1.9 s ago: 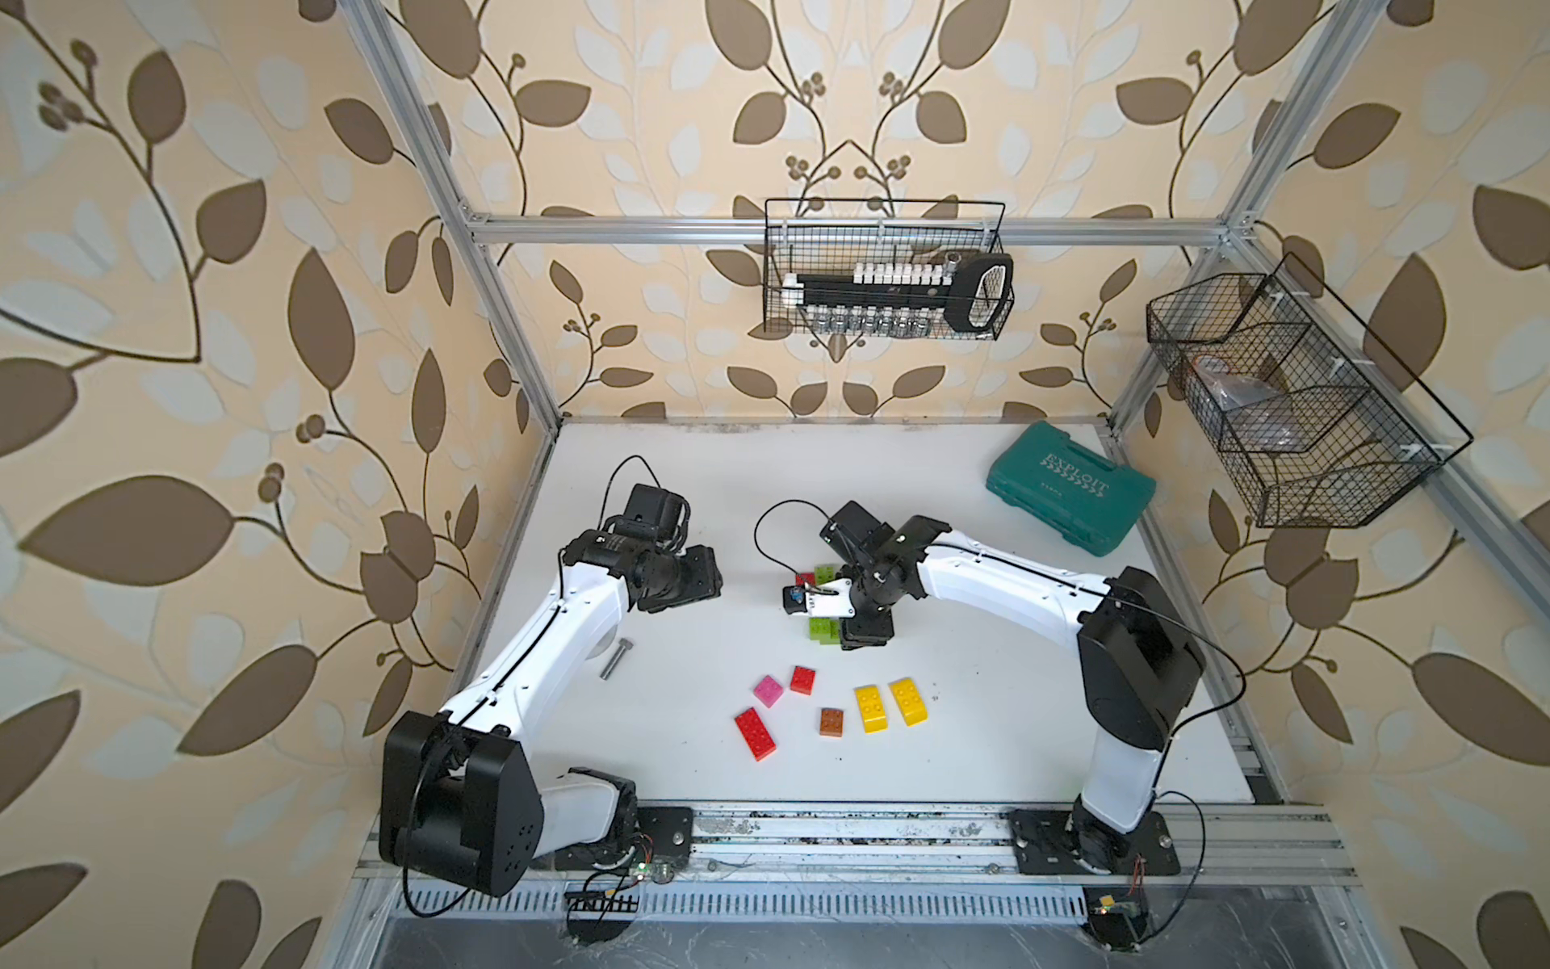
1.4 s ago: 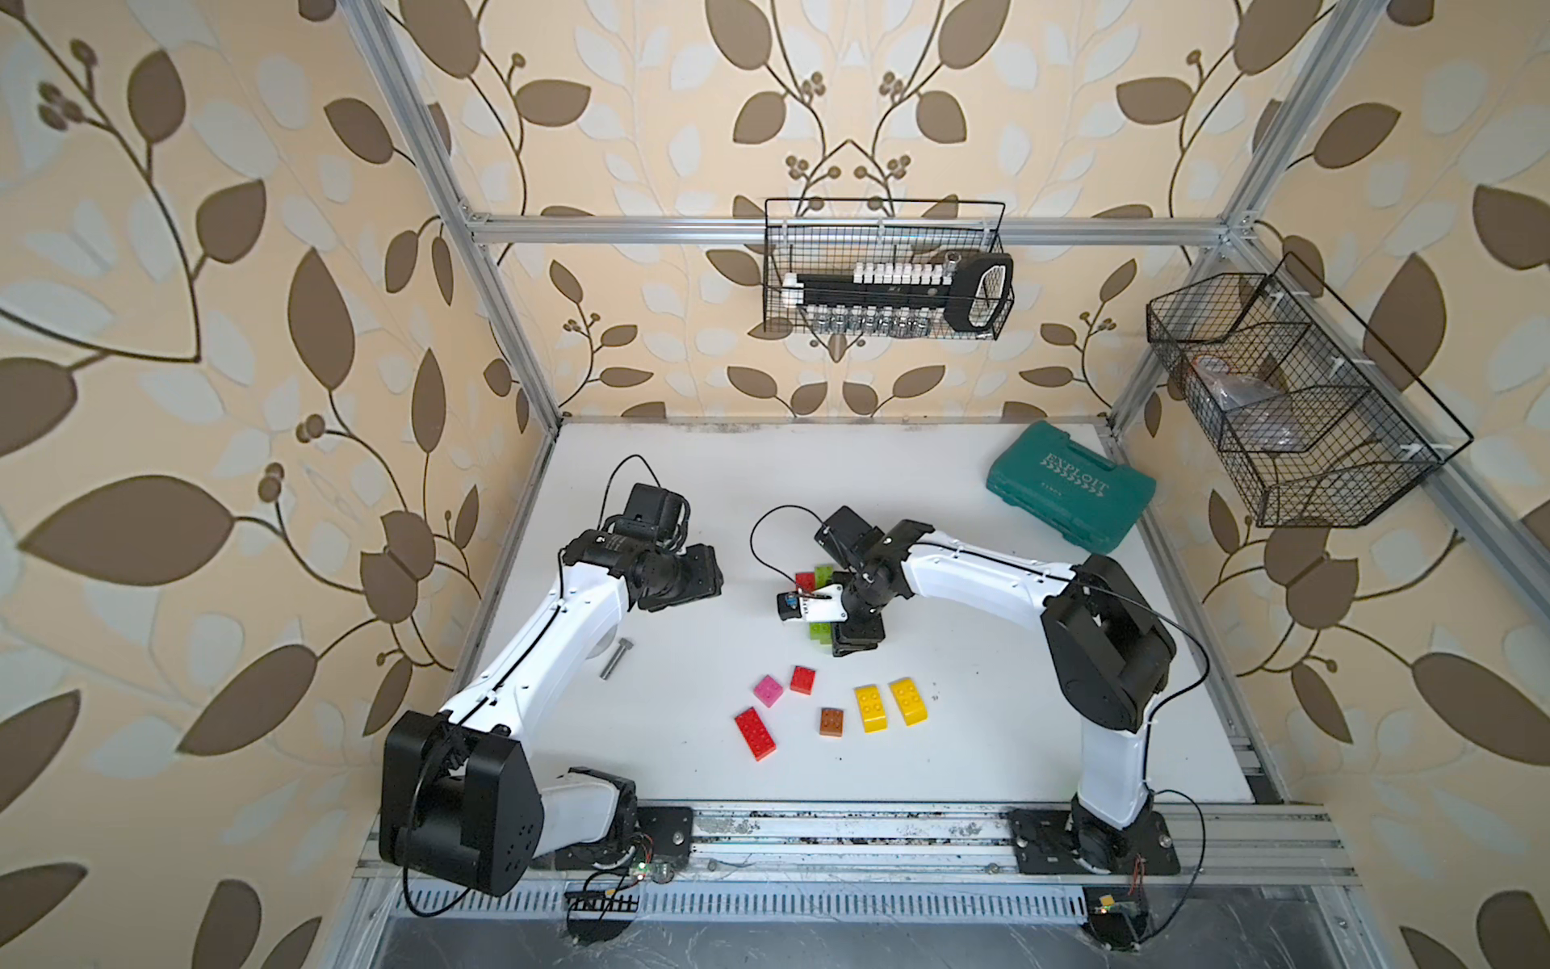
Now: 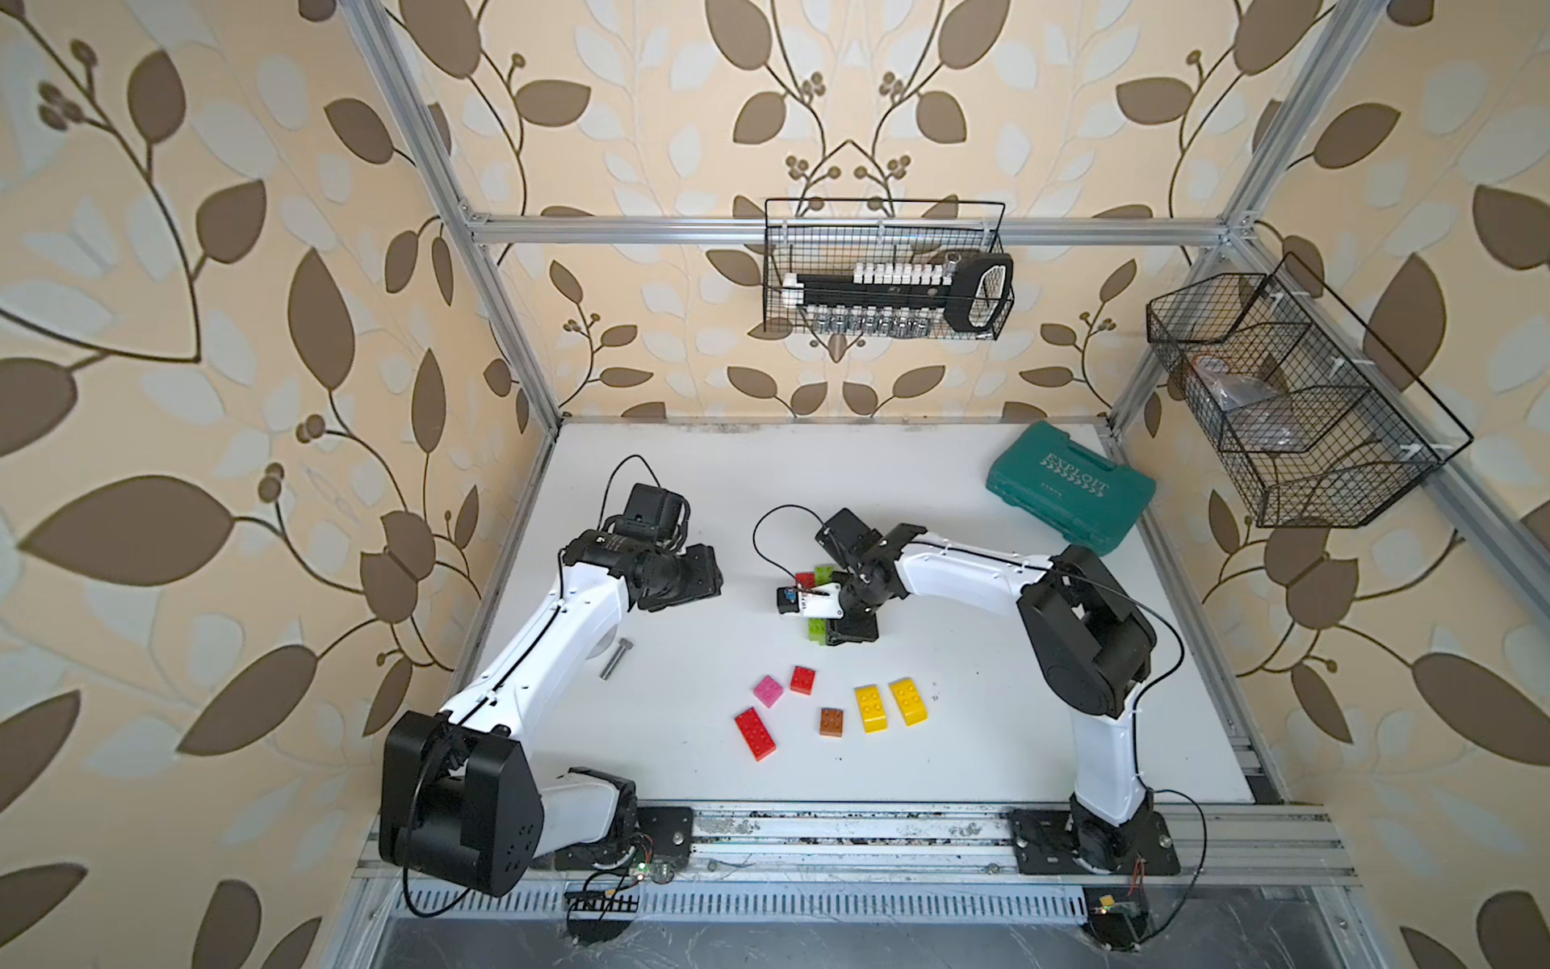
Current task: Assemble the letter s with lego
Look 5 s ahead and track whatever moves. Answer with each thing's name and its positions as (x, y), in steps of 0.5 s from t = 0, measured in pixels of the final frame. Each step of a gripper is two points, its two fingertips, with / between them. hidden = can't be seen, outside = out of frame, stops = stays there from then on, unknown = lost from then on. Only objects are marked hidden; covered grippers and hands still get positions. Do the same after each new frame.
lime green lego piece: (821, 627) (820, 617) (815, 570) stops
robot's right gripper: (830, 641)/(828, 623) (829, 641)/(828, 625) (822, 559)/(822, 543) (820, 567)/(819, 553) stops

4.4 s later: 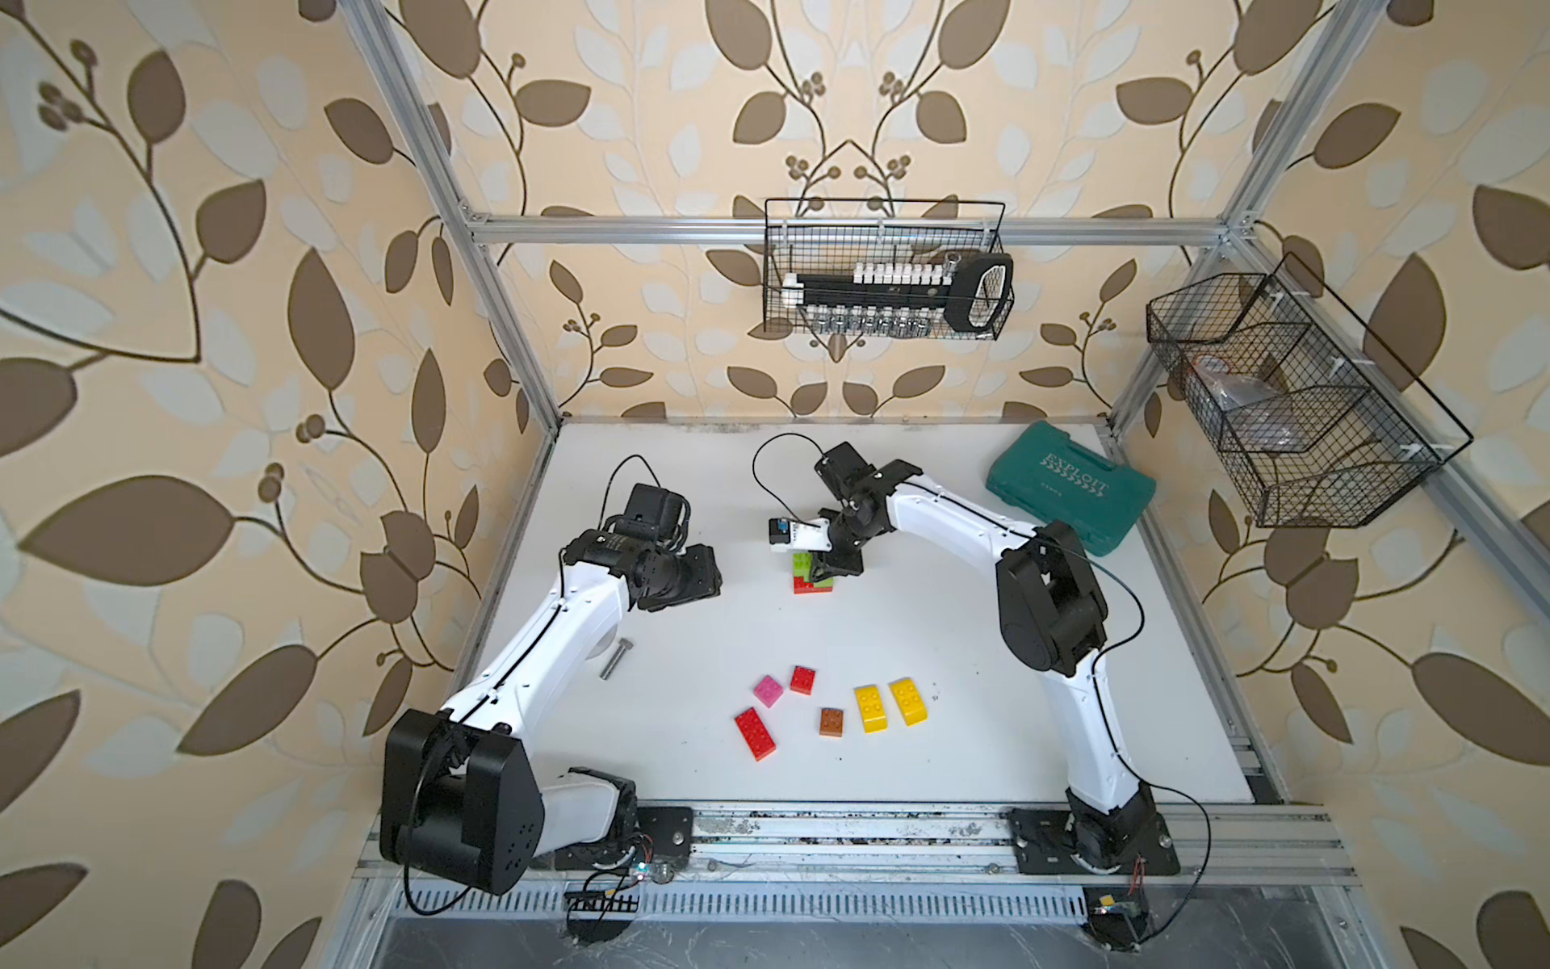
yellow lego brick: (908, 700) (908, 700) (908, 700) (908, 700) hidden hidden hidden hidden hidden (886, 591) (853, 547)
robot's left gripper: (684, 590)/(720, 580) (683, 590)/(720, 580) (681, 590)/(718, 580) (680, 589)/(718, 579) (681, 590)/(719, 581) (682, 592)/(719, 582) (682, 592)/(719, 582) (682, 592)/(719, 582) (682, 592)/(718, 582) (699, 590)/(734, 580) (758, 576)/(786, 559)
robot's right gripper: (812, 576)/(811, 562) (813, 576)/(812, 562) (817, 587)/(817, 560) (853, 537)/(869, 506) (900, 682)/(930, 658) (908, 711)/(945, 689) (903, 731)/(938, 710) (905, 722)/(928, 710) (908, 721)/(922, 713) (896, 631)/(906, 617) (868, 546)/(871, 531)

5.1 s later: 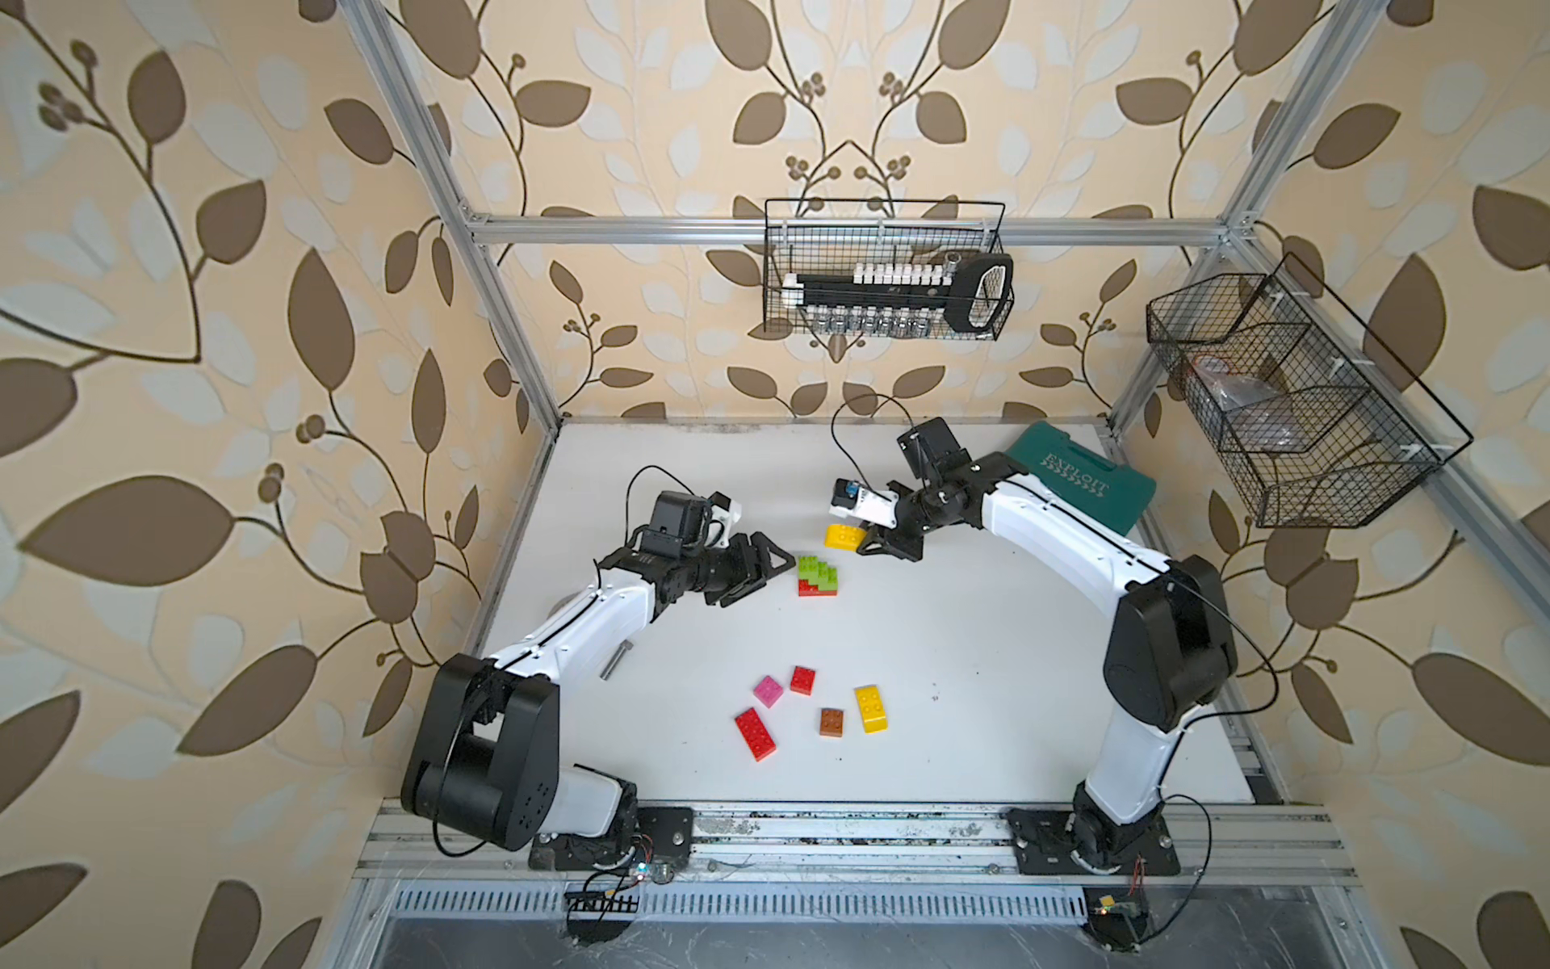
yellow lego brick: (845, 535) (827, 552) stops
robot's left gripper: (765, 580)/(792, 561) (778, 582)/(803, 558) (784, 575)/(807, 550) (787, 579)/(809, 555) (793, 581)/(813, 557) stops
robot's right gripper: (860, 547)/(861, 533) (841, 557)/(841, 543) (830, 566)/(829, 552) stops

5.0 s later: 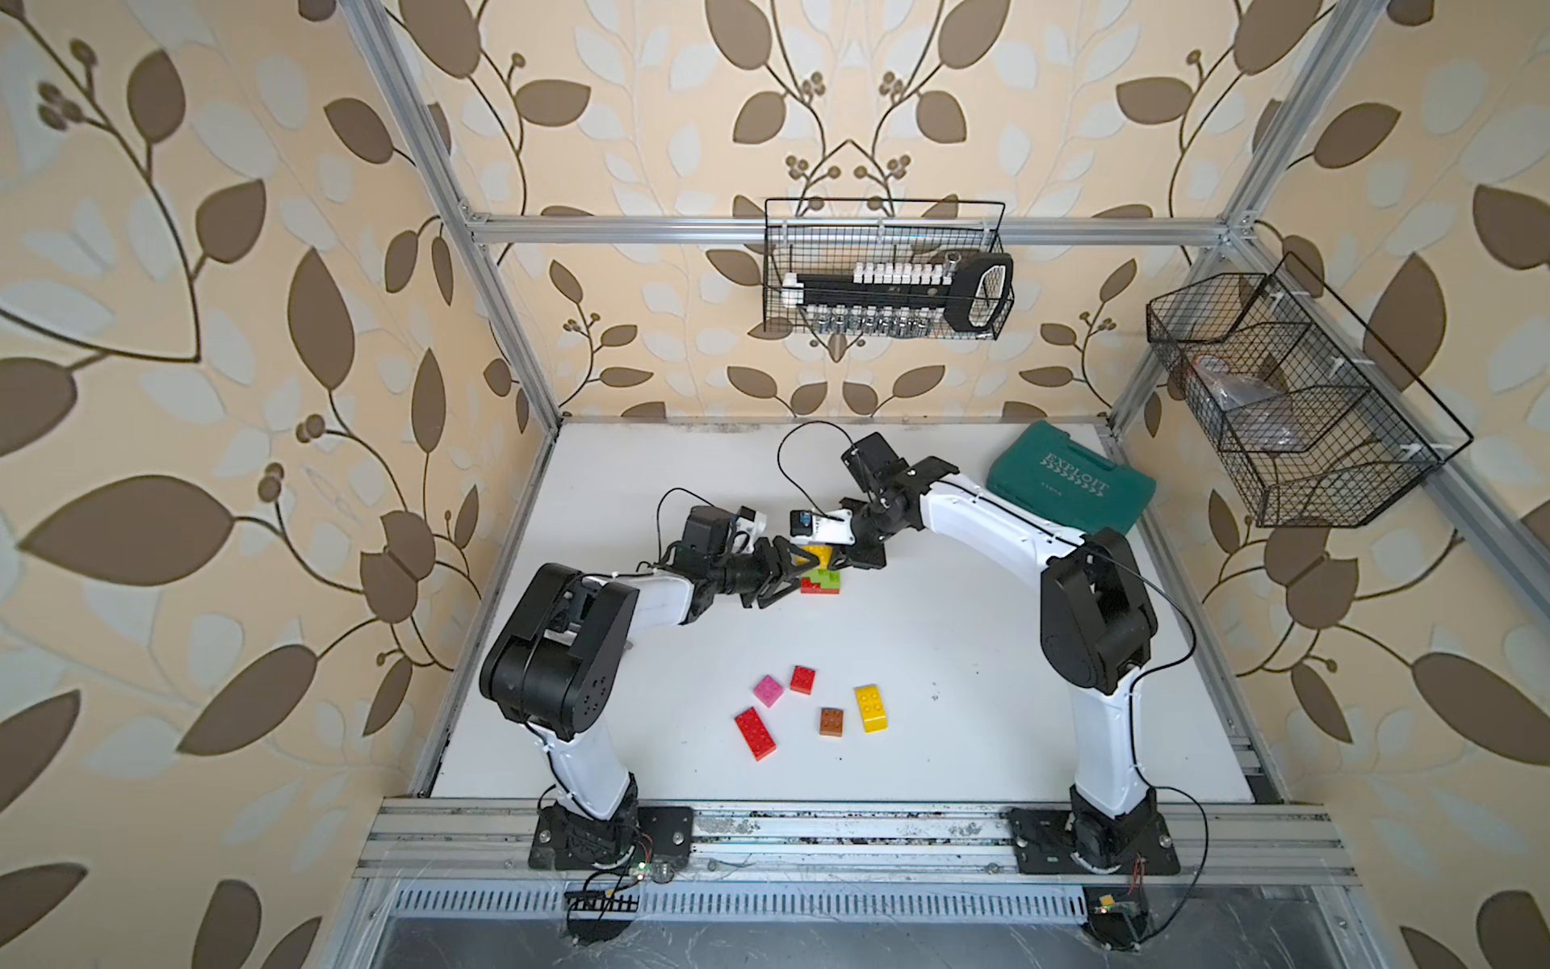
robot's left gripper: (800, 581)/(817, 561) (797, 581)/(815, 559) (798, 575)/(813, 555) (804, 576)/(818, 557) (805, 574)/(818, 557) (805, 573)/(818, 557) (802, 579)/(820, 557) (794, 573)/(819, 548) (746, 552)/(776, 527) (736, 560)/(768, 534) (737, 562)/(769, 535)
robot's right gripper: (830, 564)/(829, 550) (832, 565)/(831, 552) (832, 565)/(831, 552) (833, 566)/(832, 552) (834, 564)/(832, 551) (834, 566)/(832, 549) (836, 571)/(836, 541) (863, 559)/(872, 525) (840, 582)/(860, 553) (832, 578)/(855, 548) (829, 599)/(854, 568)

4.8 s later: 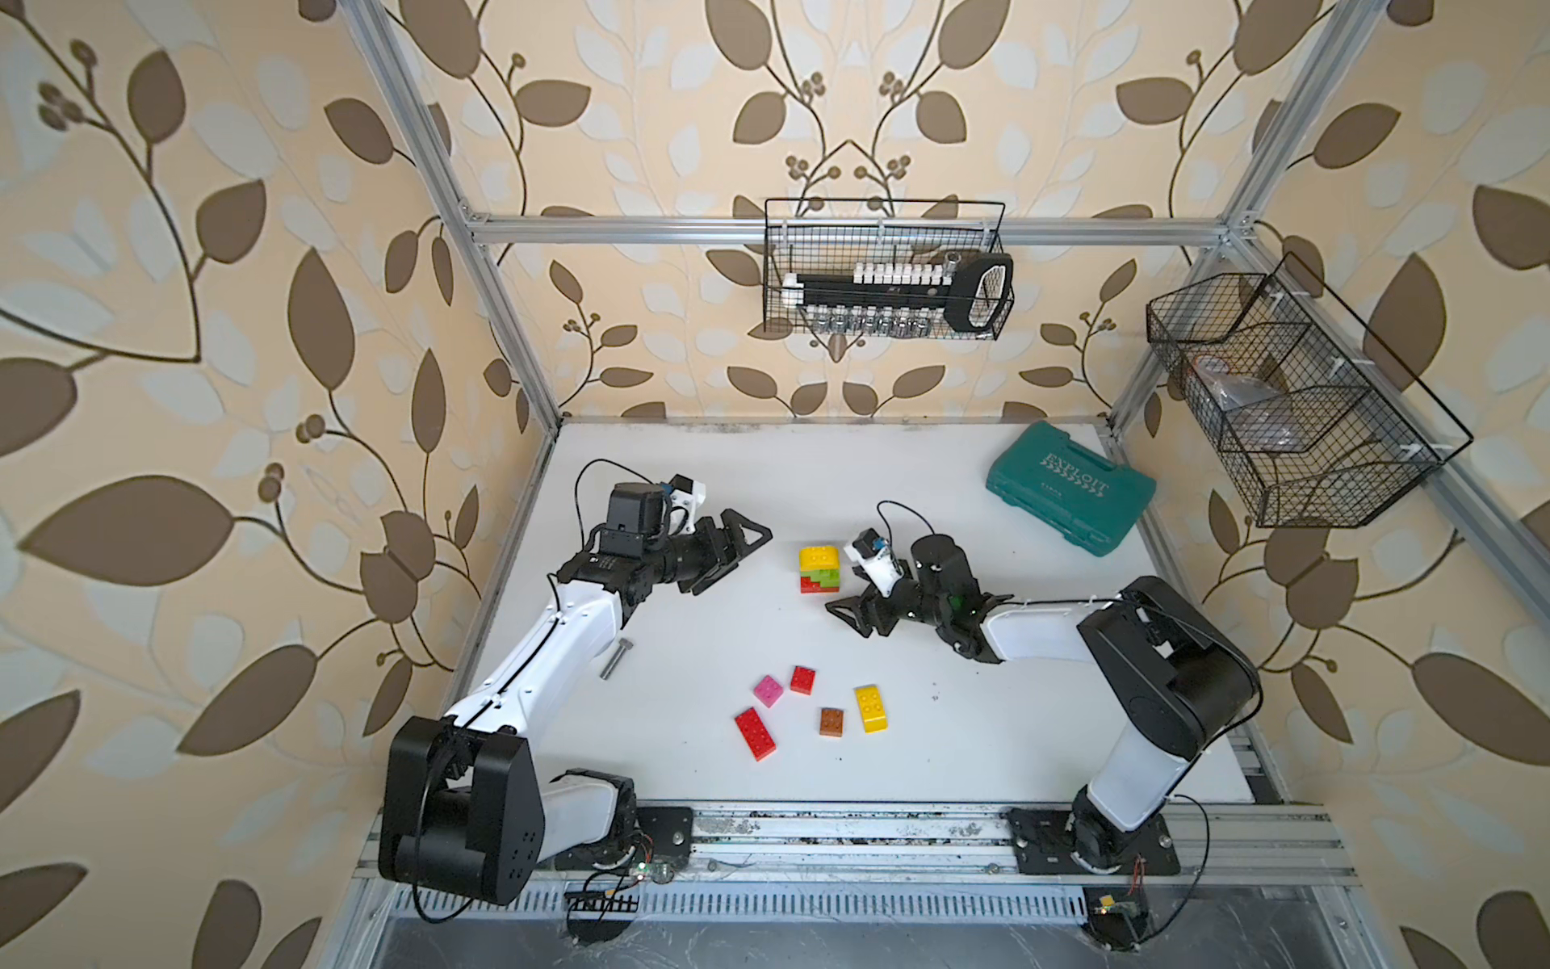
lime green lego piece: (816, 569) (816, 570) (813, 573) (810, 576) (809, 577) (808, 577) (799, 575) (780, 561) (760, 548) (749, 539) (750, 537)
red lego base with green brick: (821, 581) (820, 582) (816, 585) (812, 589) (811, 591) (808, 591) (802, 590) (787, 580) (772, 570) (762, 563) (761, 558)
yellow lego brick: (819, 560) (818, 560) (817, 561) (813, 565) (811, 567) (810, 566) (802, 560) (782, 547) (763, 534) (751, 525) (752, 523)
robot's left gripper: (737, 561)/(769, 534) (736, 557)/(768, 531) (734, 556)/(766, 529) (734, 557)/(765, 532) (733, 557)/(764, 531) (732, 557)/(763, 532) (728, 551)/(760, 527) (704, 544)/(741, 523) stops
robot's right gripper: (830, 604)/(854, 572) (822, 595)/(848, 562) (810, 598)/(835, 563) (818, 624)/(836, 595) (814, 609)/(830, 586) (817, 604)/(826, 591) (813, 593)/(821, 581) (782, 538)/(789, 534) (768, 541)/(775, 543) stops

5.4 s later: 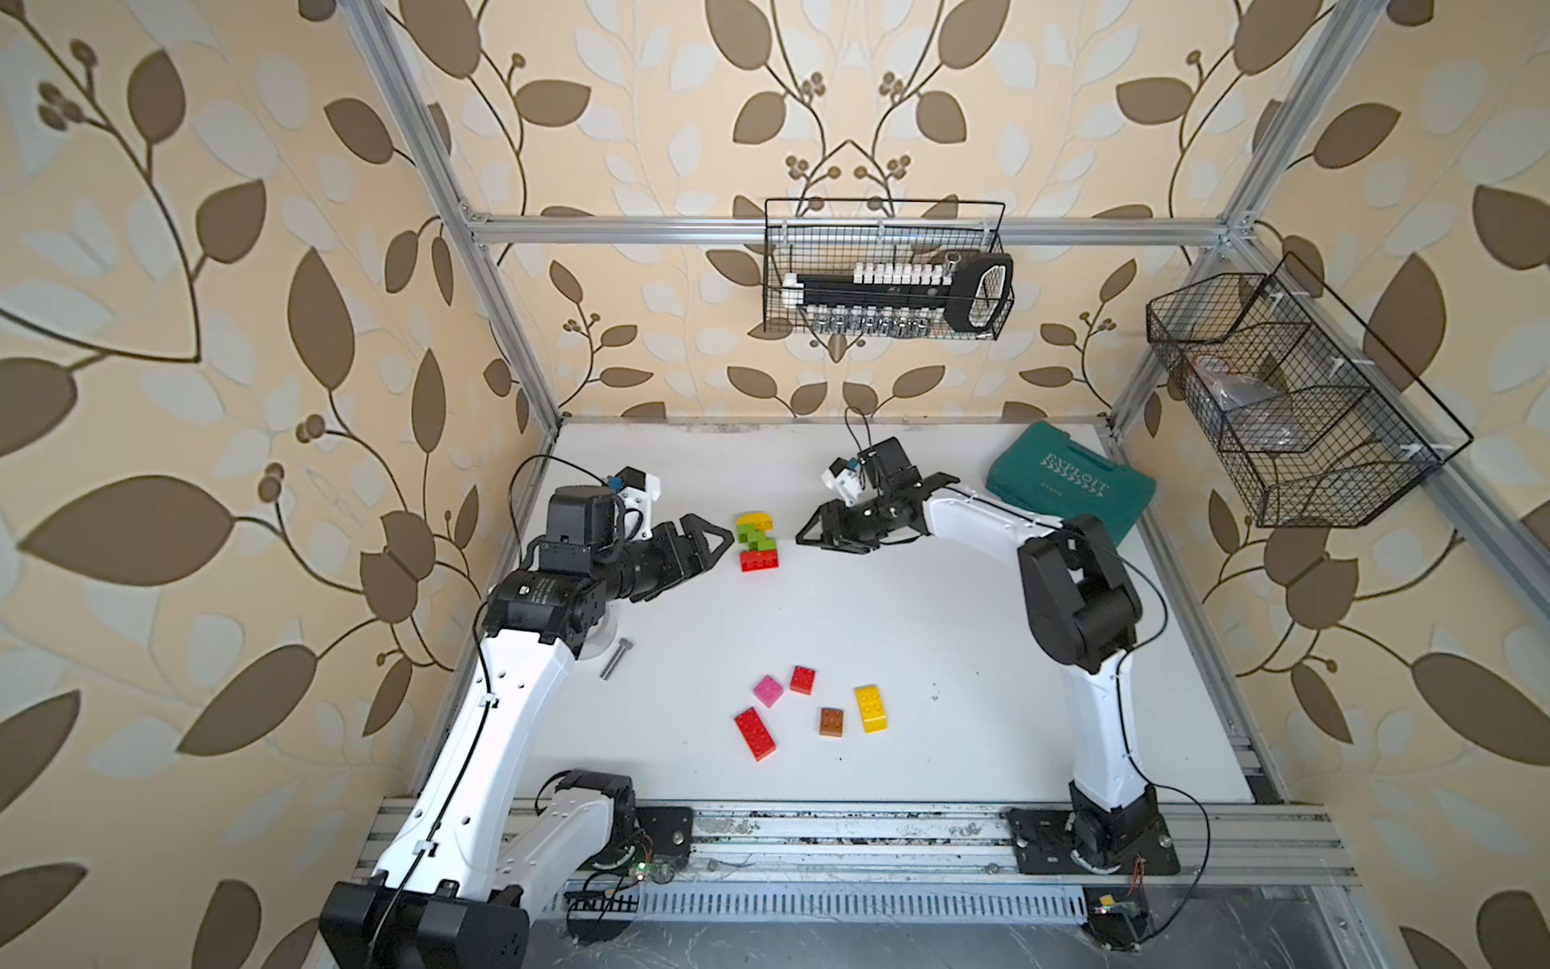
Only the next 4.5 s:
long red lego brick: (753, 732) (753, 732) (753, 732) (756, 734) hidden hidden (842, 605) (839, 615) stops
robot's left gripper: (691, 559)/(730, 537) (728, 650)/(776, 641) (729, 729)/(784, 717) (730, 744)/(774, 729) (760, 697)/(781, 692) (851, 595)/(867, 610) (842, 604)/(848, 621) (837, 602)/(844, 634) (778, 520)/(796, 538) (702, 596)/(735, 606)
robot's right gripper: (800, 538)/(820, 543) (912, 511)/(950, 500) (955, 521)/(987, 516) (954, 533)/(986, 528) (962, 532)/(982, 529) (979, 530)/(994, 527) (964, 550)/(983, 546) (951, 560)/(983, 555) (908, 609)/(937, 607) (829, 705)/(867, 704)

